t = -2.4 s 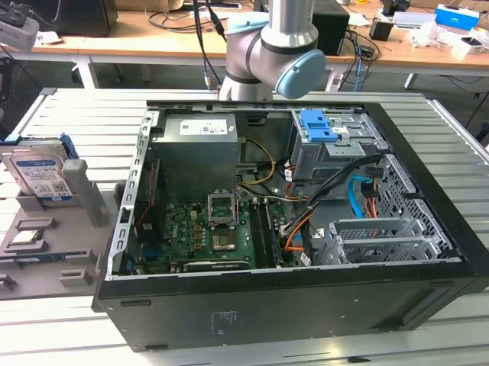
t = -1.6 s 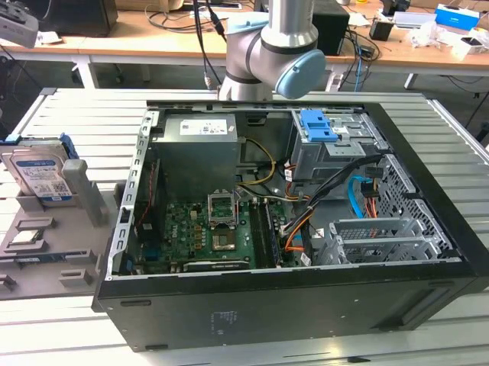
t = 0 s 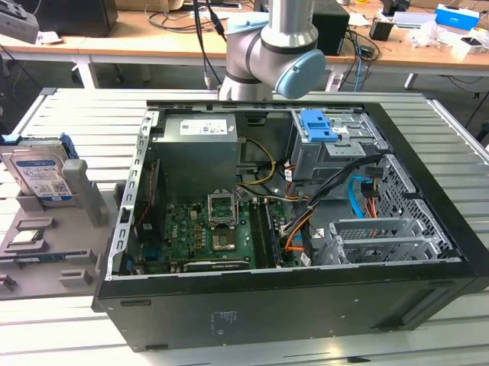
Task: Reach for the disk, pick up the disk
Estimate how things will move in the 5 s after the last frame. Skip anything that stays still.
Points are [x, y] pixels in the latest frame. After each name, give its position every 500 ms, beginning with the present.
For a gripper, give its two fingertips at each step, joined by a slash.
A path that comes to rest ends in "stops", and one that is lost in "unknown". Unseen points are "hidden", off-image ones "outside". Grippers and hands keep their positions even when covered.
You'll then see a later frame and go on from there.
gripper: [1, 137]/outside [5, 131]/outside [6, 129]/outside [10, 124]/outside [14, 118]/[1, 134] [17, 114]/[4, 130] [19, 112]/[6, 127] [20, 110]/[8, 125] stops

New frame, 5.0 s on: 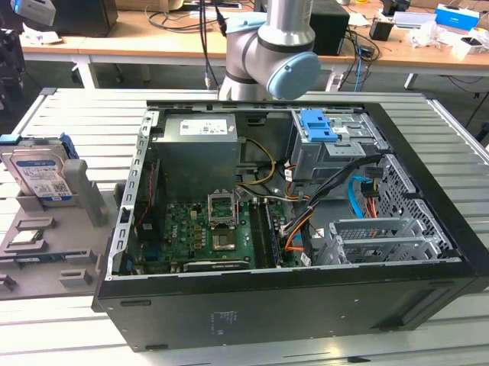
gripper: [22, 107]/[10, 122] [16, 116]/[3, 131] [11, 124]/outside [10, 125]/outside [11, 126]/outside [12, 128]/outside [13, 130]/[0, 147] [14, 131]/[1, 148] [15, 133]/[2, 149] [16, 135]/[3, 151] [18, 134]/[6, 150]

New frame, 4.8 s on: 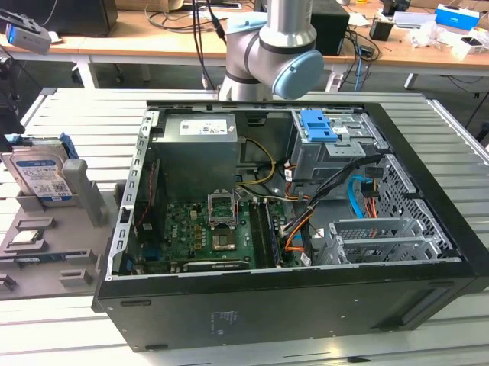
gripper: [17, 135]/[5, 152] [20, 135]/[9, 152] [22, 138]/[11, 154] [23, 139]/[12, 156] [23, 140]/[12, 157] [24, 142]/[13, 158] [25, 143]/[14, 159] [25, 144]/[15, 160] [26, 145]/[15, 161] stops

